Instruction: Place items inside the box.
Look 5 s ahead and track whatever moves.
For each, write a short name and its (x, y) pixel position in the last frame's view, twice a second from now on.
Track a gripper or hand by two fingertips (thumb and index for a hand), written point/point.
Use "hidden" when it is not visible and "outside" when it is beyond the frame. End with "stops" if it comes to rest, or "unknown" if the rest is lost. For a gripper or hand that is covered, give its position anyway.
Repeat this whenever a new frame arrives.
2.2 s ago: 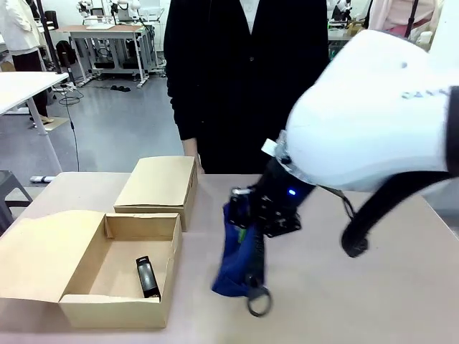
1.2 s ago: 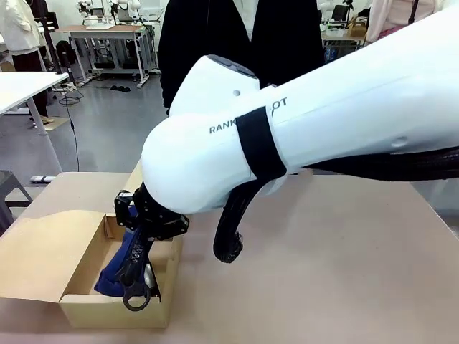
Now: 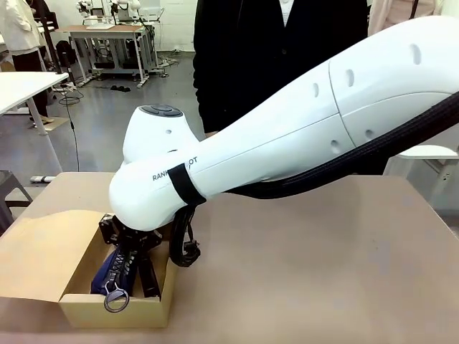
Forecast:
robot's right gripper: (126, 258)/(124, 257) (136, 263)/(117, 257) (144, 263)/(108, 251) (140, 261)/(101, 247) (139, 249)/(99, 233) (152, 208)/(115, 173) (196, 219)/(168, 177) (204, 189)/(184, 145) (323, 161)/(323, 109) outside outside

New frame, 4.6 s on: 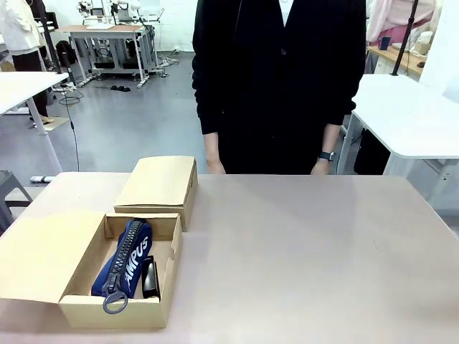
hand on the left: (224, 174)/(220, 183) (224, 174)/(220, 183) (225, 174)/(220, 183) (226, 174)/(221, 183) (227, 174)/(222, 183) (229, 175)/(224, 184) (233, 176)/(228, 184) (238, 176)/(234, 184) (243, 176)/(238, 184) (241, 175)/(236, 183) (240, 175)/(234, 183)
hand on the right: (311, 175)/(315, 183) (311, 175)/(315, 183) (311, 175)/(315, 183) (311, 175)/(315, 183) (313, 175)/(317, 183) (315, 175)/(319, 183) (318, 176)/(322, 184) (323, 176)/(327, 184) (326, 177)/(330, 185) stops
robot's left gripper: outside outside outside outside (16, 152)/(21, 161) (11, 149)/(13, 126) (11, 151)/(14, 129) outside outside outside outside/(1, 230)

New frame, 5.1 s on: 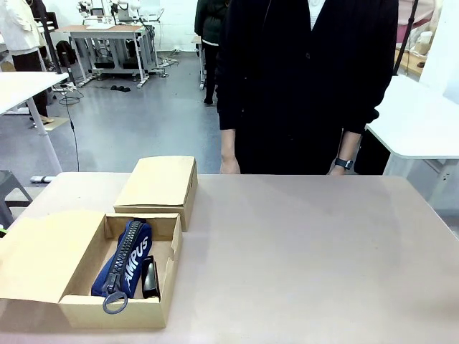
cardboard box with hinged lid: (92, 267) (91, 264) (90, 257) (92, 251) (106, 254) (123, 263) stops
hand on the left: (240, 175)/(234, 183) (238, 174)/(232, 183) (238, 174)/(233, 183) (240, 174)/(234, 183) (242, 174)/(236, 183) (239, 174)/(233, 183) (232, 174)/(226, 183) (224, 175)/(219, 183) (220, 175)/(215, 183) stops
hand on the right: (326, 179)/(329, 188) (324, 179)/(327, 188) (322, 178)/(326, 187) (323, 178)/(326, 187) (325, 178)/(329, 186) (324, 178)/(327, 185) (316, 177)/(320, 185) (308, 177)/(312, 184) stops
robot's left gripper: outside/(6, 232) (3, 263)/(25, 232) (2, 244)/(27, 210) (6, 248)/(36, 209) (33, 255)/(66, 215) (75, 257)/(104, 221) (97, 237)/(121, 201) (121, 246)/(142, 213) (129, 248)/(148, 215) (131, 257)/(150, 224) (120, 257)/(142, 225)

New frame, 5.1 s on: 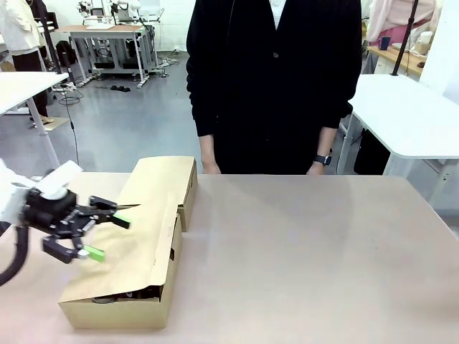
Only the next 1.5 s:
robot's left gripper: (109, 253)/(133, 221) (45, 205)/(74, 200) (23, 162)/(48, 194) (24, 159)/(48, 191)

